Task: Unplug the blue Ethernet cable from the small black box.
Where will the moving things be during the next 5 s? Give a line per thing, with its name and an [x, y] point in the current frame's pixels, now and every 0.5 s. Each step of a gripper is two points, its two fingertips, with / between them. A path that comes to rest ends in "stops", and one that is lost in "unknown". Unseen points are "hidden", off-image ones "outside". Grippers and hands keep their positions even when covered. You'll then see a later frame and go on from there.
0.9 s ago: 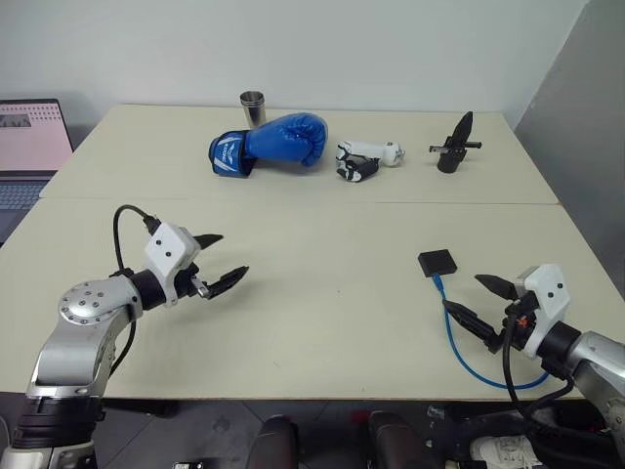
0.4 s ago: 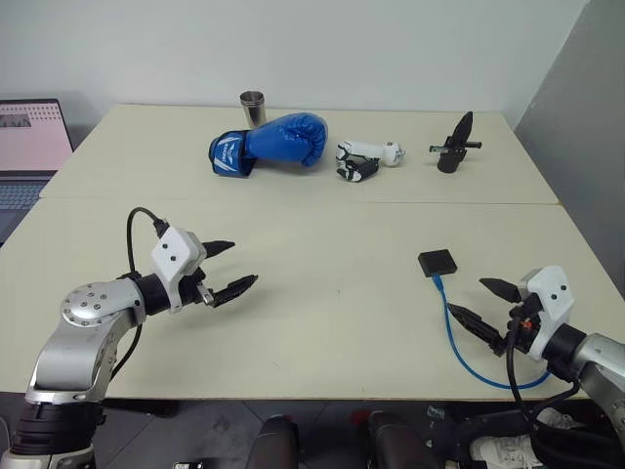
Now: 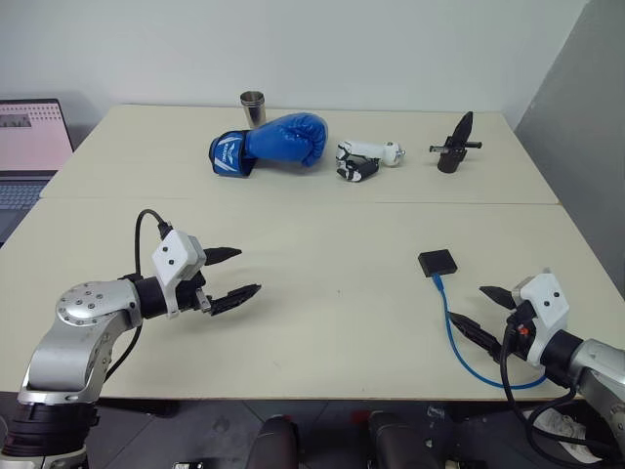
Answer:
small black box: [436, 263] [436, 263] [436, 263] [411, 247] [323, 233] [311, 240] [307, 243] [307, 250] [307, 257] stops
blue Ethernet cable: [498, 339] [498, 339] [498, 339] [494, 324] [459, 279] [452, 278] [449, 278] [444, 282] [439, 286] stops
left gripper: [242, 251]/[262, 285] [275, 275]/[284, 318] [280, 275]/[288, 317] [284, 263]/[293, 297] [299, 243]/[301, 259] [308, 242]/[311, 255] [307, 244]/[311, 251] [306, 251]/[309, 257] [306, 257]/[308, 263] stops
right gripper: [478, 287]/[447, 312] [460, 292]/[425, 310] [449, 284]/[426, 293] [423, 263]/[413, 268] [349, 234]/[348, 242] [337, 237]/[337, 247] [333, 240]/[334, 251] [337, 244]/[337, 259] [341, 249]/[339, 266] [341, 252]/[337, 273] [336, 256]/[332, 276]

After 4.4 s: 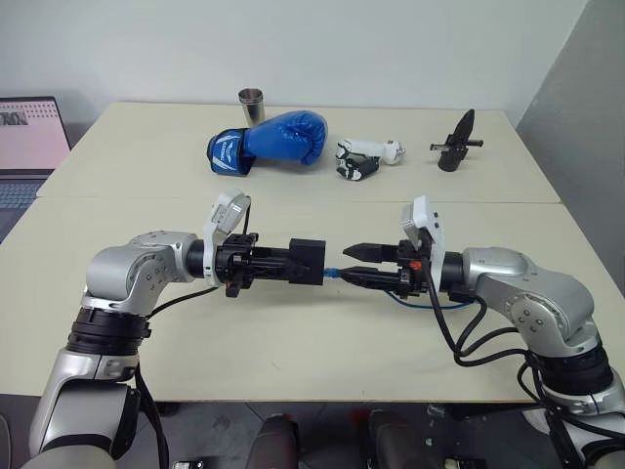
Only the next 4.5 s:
small black box: [307, 261] [307, 261] [308, 261] [309, 261] [309, 266] [298, 263] [291, 258] [271, 228] [225, 219] [200, 226]
blue Ethernet cable: [436, 288] [440, 289] [444, 290] [447, 290] [436, 295] [447, 284] [467, 271] [488, 262] stops
left gripper: [306, 261]/[308, 267] [306, 261]/[308, 267] [307, 261]/[309, 267] [308, 261]/[310, 267] [308, 266]/[310, 272] [299, 263]/[301, 269] [293, 258]/[295, 263] [273, 226]/[277, 232] [226, 216]/[231, 220] [197, 221]/[209, 226]
right gripper: [342, 251]/[338, 273] [337, 255]/[333, 275] [333, 259]/[327, 277] [327, 264]/[323, 279] [327, 276]/[325, 283] [366, 247]/[363, 253] [409, 220]/[406, 225] [403, 206]/[389, 227] [350, 226]/[335, 264] [328, 241]/[316, 282]

